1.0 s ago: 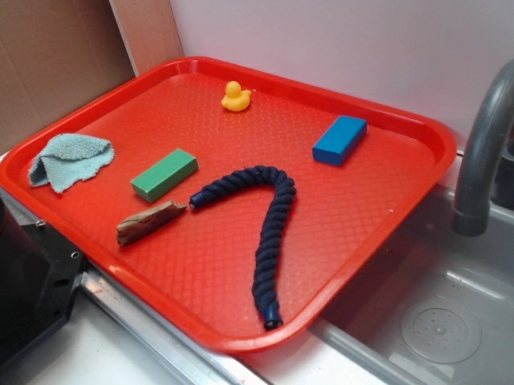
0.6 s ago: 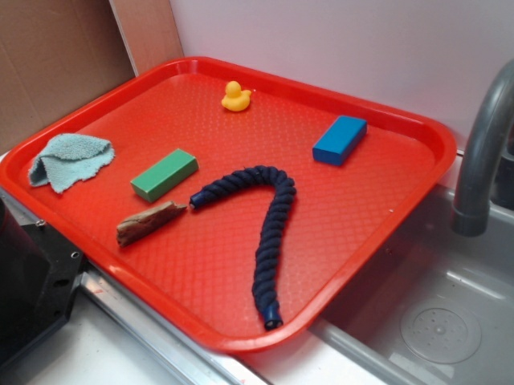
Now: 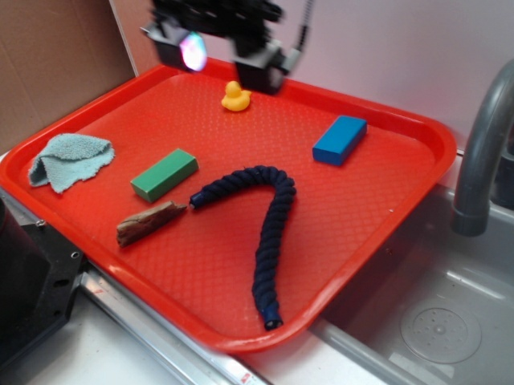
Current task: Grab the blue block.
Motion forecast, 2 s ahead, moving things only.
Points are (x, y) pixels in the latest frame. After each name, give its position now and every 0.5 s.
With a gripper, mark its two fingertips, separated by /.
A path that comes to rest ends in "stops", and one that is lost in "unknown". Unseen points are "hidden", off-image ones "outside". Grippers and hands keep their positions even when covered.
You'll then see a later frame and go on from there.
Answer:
blue rectangular block: (340, 140) (340, 140) (341, 135) (308, 119) (250, 73)
robot's right gripper: (205, 56)/(269, 71) (306, 97)/(368, 108) (339, 130)/(400, 145) (322, 136)/(368, 149) (225, 61)/(261, 77)

